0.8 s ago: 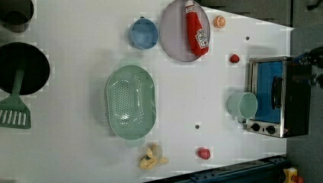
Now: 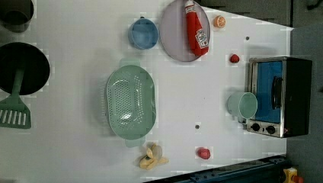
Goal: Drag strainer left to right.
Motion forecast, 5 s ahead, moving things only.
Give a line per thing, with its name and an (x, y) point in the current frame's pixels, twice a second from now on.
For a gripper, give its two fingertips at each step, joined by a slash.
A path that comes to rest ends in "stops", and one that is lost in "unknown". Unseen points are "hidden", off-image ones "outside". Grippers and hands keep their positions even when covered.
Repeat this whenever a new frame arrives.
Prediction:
green oval strainer: (130, 102) (130, 102) (130, 102) (130, 102) (130, 102) (136, 102) (149, 100) (166, 98) (182, 96) (197, 95) (208, 95)
black robot gripper: outside outside (152, 99)/(167, 125) (139, 85)/(145, 111) (137, 87)/(141, 111) (141, 90)/(145, 114) (154, 89)/(156, 112) (173, 86)/(174, 109) (188, 84)/(189, 106) (202, 83)/(202, 104) (211, 84)/(212, 104)

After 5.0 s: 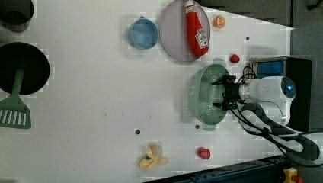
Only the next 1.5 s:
green oval strainer: (209, 95) (216, 97) stops
black robot gripper: (211, 84)/(212, 104) (218, 85)/(220, 105) (240, 77)/(246, 98) (284, 72)/(288, 98)

